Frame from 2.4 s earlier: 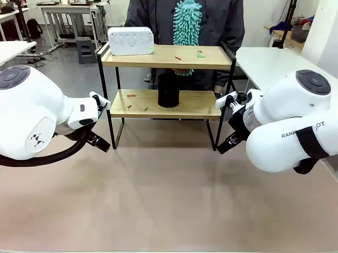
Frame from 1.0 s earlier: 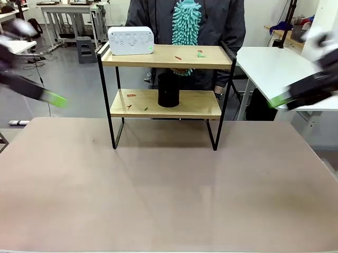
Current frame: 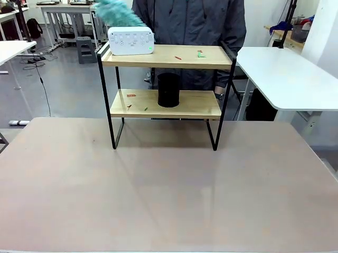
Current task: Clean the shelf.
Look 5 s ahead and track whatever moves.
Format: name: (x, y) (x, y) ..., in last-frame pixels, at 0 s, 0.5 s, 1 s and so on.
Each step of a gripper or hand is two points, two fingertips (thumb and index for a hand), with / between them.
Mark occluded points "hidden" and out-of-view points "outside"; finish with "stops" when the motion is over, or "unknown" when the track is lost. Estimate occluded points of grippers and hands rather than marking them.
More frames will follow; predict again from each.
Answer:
teal fluffy duster: (120, 14) (87, 40) (84, 46) (80, 51) (77, 56) (77, 56) (77, 56) (77, 55) (77, 47) (39, 41) (11, 49)
hand on the left: outside outside outside outside (101, 40)/(103, 49) (100, 40)/(103, 49) (100, 40)/(103, 49) (99, 37)/(102, 46) (98, 65)/(103, 74) (116, 91)/(117, 101) outside
hand on the right: (214, 106)/(217, 114) (214, 106)/(217, 114) (214, 106)/(216, 114) (214, 106)/(216, 114) (213, 106)/(215, 114) (213, 106)/(215, 114) (213, 106)/(215, 114) (212, 106)/(214, 114) outside (203, 99)/(205, 107) (199, 95)/(200, 103)
robot's left gripper: outside outside outside (13, 24)/(28, 54) (57, 55)/(61, 80) (63, 50)/(67, 77) (69, 60)/(70, 66) (69, 59)/(70, 64) (67, 58)/(68, 62) outside outside

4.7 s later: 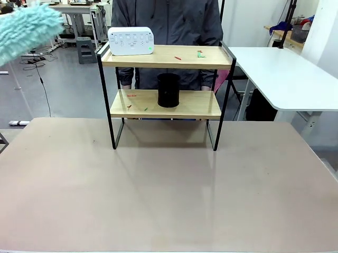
teal fluffy duster: (13, 40) (10, 56) (9, 57) (9, 57) (8, 56) (27, 9) (75, 29) (80, 25) (101, 26) (129, 43) (157, 48)
white sound machine: (131, 41) (131, 41) (132, 38) (135, 32) (177, 0) (175, 4) (176, 1) (182, 0) (192, 0) hidden hidden
hand on the left: (128, 96)/(126, 104) outside outside (127, 96)/(125, 105) outside outside outside outside (142, 97)/(141, 106) (149, 97)/(148, 106) (151, 96)/(150, 106)
hand on the right: (203, 99)/(205, 107) (196, 93)/(196, 100) (168, 52)/(164, 59) (151, 21)/(145, 27) (180, 0)/(172, 0) (172, 0)/(165, 0) (175, 0)/(168, 0) (181, 0)/(175, 0) (192, 0)/(186, 0) (198, 0)/(193, 0) (199, 0)/(193, 0)
robot's left gripper: outside outside outside outside outside (1, 18)/outside (70, 48)/(68, 51) (54, 38)/(51, 41) (92, 34)/(89, 37) (118, 53)/(115, 55) (144, 56)/(140, 58)

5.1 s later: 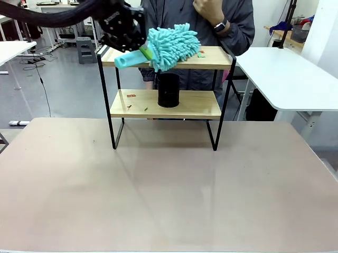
teal fluffy duster: (163, 48) (155, 52) (148, 55) (139, 41) (88, 13) (39, 38) (29, 84) (19, 70) (20, 72) stops
white sound machine: hidden hidden hidden hidden hidden hidden hidden (164, 16) (150, 37) (149, 40) (149, 40)
black cylindrical cup: (168, 90) (168, 90) (168, 90) (168, 90) (168, 90) (168, 90) (168, 90) (168, 90) (168, 90) (168, 90) (172, 59)
crumpled green paper scrap: (201, 55) (199, 100) (197, 145) (196, 163) stops
small red paper scrap: (202, 52) (214, 98) (226, 144) (234, 159) (237, 157) stops
hand on the left: (152, 96)/(151, 106) (151, 96)/(150, 106) (150, 96)/(149, 106) (150, 96)/(149, 106) (150, 96)/(149, 106) (150, 96)/(149, 106) (149, 96)/(148, 106) (148, 96)/(146, 105) (146, 95)/(145, 105) (144, 95)/(143, 105) (138, 95)/(137, 105)
hand on the right: (199, 0)/(193, 0) (198, 0)/(192, 0) (198, 0)/(192, 0) (198, 0)/(192, 0) (198, 0)/(192, 0) (197, 0)/(191, 0) (192, 1)/(186, 2) (167, 10)/(158, 15) (164, 48)/(156, 51) (172, 71)/(168, 72) (179, 45)/(172, 51)
robot's left gripper: (150, 57)/(147, 59) (165, 58)/(162, 59) (134, 62)/(131, 63) (94, 52)/(94, 54) (45, 3)/(45, 6) (0, 47)/outside (27, 99)/(24, 101) (13, 86)/(11, 88) (16, 87)/(13, 89) stops

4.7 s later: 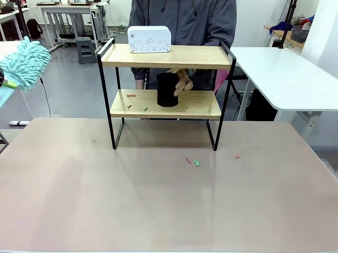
teal fluffy duster: (20, 72) (18, 73) (6, 97) (28, 149) (65, 126) (87, 115) (91, 110) (108, 104) (114, 102) (117, 101) (118, 102)
black cylindrical cup: (167, 90) (173, 40) (170, 6) (168, 14) (168, 9) (174, 6) (183, 3) (187, 3) stops
hand on the left: (143, 95)/(142, 105) (136, 96)/(134, 105) (131, 97)/(129, 106) outside outside outside outside outside (147, 96)/(146, 106) stops
hand on the right: (171, 74)/(166, 73) (180, 29)/(174, 35) (176, 1)/(170, 2) (173, 6)/(167, 6) (174, 2)/(168, 6) (181, 0)/(175, 4) (190, 0)/(183, 1) (195, 0)/(188, 1) stops
robot's left gripper: (16, 87)/(13, 89) (9, 86)/(7, 89) outside outside (31, 142)/(30, 142) (72, 132)/(69, 133) (66, 130)/(63, 131) (96, 122)/(92, 123) (104, 121)/(101, 122) (111, 118)/(107, 119) (114, 120)/(110, 121)

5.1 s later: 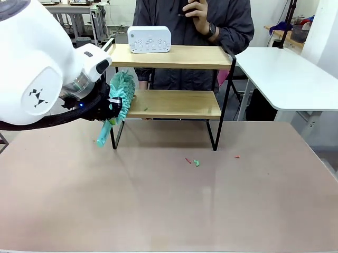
teal fluffy duster: (118, 103) (124, 115) (129, 127) (135, 139) (79, 66) (17, 50) (29, 89) (25, 84) (22, 74) (22, 44) (29, 15)
black cylindrical cup: (187, 3) (187, 3) (188, 3) (189, 3) (189, 3) (189, 3) (187, 3) (173, 49) (162, 86) stops
thin green paper scrap: (146, 109) (157, 127) (169, 145) (180, 163) stops
hand on the right: (195, 0)/(188, 1) (195, 0)/(189, 1) (196, 0)/(189, 1) (196, 0)/(190, 1) (196, 0)/(190, 1) (196, 0)/(190, 1) (195, 0)/(189, 1) (182, 40)/(177, 46) (172, 71)/(170, 81) (183, 76)/(189, 86) (216, 106)/(218, 115)
robot's left gripper: (114, 122)/(111, 123) (122, 128)/(118, 128) (127, 150)/(124, 150) (83, 152)/(83, 151) (12, 107)/(16, 107) outside (13, 105)/(12, 108) (5, 100)/(4, 103) (5, 100)/(5, 103) outside outside

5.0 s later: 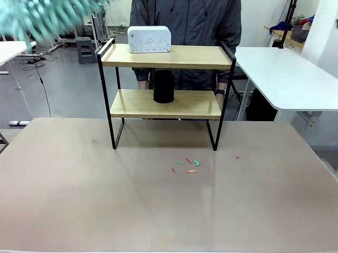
teal fluffy duster: (29, 15) (79, 63) (121, 87) (139, 97) (147, 94) (154, 87) (155, 87) (155, 87) (178, 76) (236, 47) (284, 53)
robot's left gripper: outside outside/(5, 87) (37, 100)/(41, 104) (60, 103)/(64, 107) (67, 100)/(71, 104) (78, 94)/(81, 97) (79, 95)/(82, 99) (79, 96)/(82, 99) (73, 85)/(84, 98) (27, 24)/(47, 49) (8, 6)/(26, 39)
robot's right gripper: outside (330, 44)/outside (265, 46)/(280, 14) (204, 67)/(213, 38) (206, 94)/(218, 68) (211, 98)/(221, 75) (213, 101)/(219, 85) (214, 98)/(216, 93) (214, 97)/(216, 93) (258, 75)/(261, 70) outside

